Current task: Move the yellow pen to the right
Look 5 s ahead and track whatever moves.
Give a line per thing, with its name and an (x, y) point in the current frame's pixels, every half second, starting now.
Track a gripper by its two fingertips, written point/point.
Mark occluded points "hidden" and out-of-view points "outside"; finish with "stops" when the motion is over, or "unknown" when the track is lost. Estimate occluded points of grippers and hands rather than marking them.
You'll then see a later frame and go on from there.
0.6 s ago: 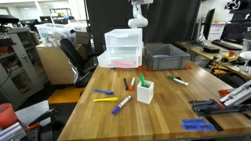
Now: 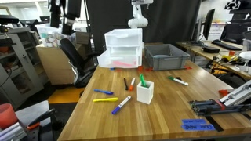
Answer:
yellow pen: (106, 100) (106, 100) (106, 100) (106, 100) (106, 100) (106, 100) (106, 100) (106, 100) (106, 100) (101, 99) (95, 99)
gripper: (67, 33)/(55, 26) (74, 63)/(60, 54) (80, 66)/(67, 57) (92, 86)/(86, 77) (93, 103)/(89, 92) (95, 103)/(90, 93) (102, 106)/(98, 95) (104, 105)/(101, 95) (105, 103)/(104, 98) (105, 101)/(104, 100) (93, 101)/(93, 100)

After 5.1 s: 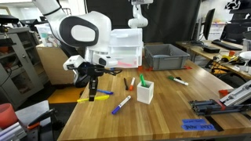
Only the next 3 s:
yellow pen: (94, 99) (115, 102) (136, 106) (146, 109) (146, 112) stops
gripper: (92, 101)/(92, 99) (109, 104)/(109, 103) (133, 107)/(133, 106) (143, 112)/(142, 111) (143, 116)/(142, 112) (140, 117)/(139, 105) (111, 119)/(114, 104)

